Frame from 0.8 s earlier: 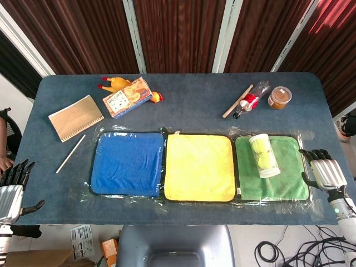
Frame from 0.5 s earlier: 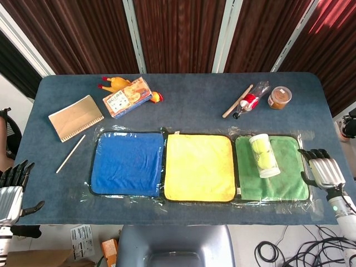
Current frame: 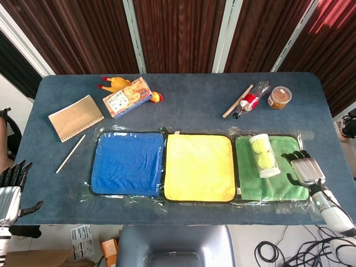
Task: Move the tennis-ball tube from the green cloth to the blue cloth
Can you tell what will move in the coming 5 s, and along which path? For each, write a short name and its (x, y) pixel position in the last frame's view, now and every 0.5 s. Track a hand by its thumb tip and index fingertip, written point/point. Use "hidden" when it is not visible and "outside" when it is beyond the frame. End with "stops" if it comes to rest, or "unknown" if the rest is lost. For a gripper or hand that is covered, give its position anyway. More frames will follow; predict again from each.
clear tennis-ball tube: (264, 156) (256, 157) (245, 158) (233, 159) (220, 160) (207, 160) (194, 161) (179, 161) (163, 162) (145, 162) (139, 162)
left robot hand: (42, 202)/(32, 164) (41, 202)/(29, 164) (39, 202)/(26, 164) (38, 203)/(24, 164) (36, 204)/(20, 165) (34, 205)/(18, 167) (34, 206)/(17, 167) (34, 206)/(18, 168) (33, 205)/(15, 168) (32, 206)/(14, 168) (29, 206)/(11, 169)
right robot hand: (288, 174)/(282, 155) (275, 174)/(268, 155) (263, 176)/(255, 157) (250, 177)/(242, 159) (240, 178)/(230, 160) (228, 179)/(218, 160) (216, 179)/(204, 161) (202, 180)/(190, 162) (187, 180)/(175, 162) (174, 180)/(165, 162) (167, 179)/(156, 161)

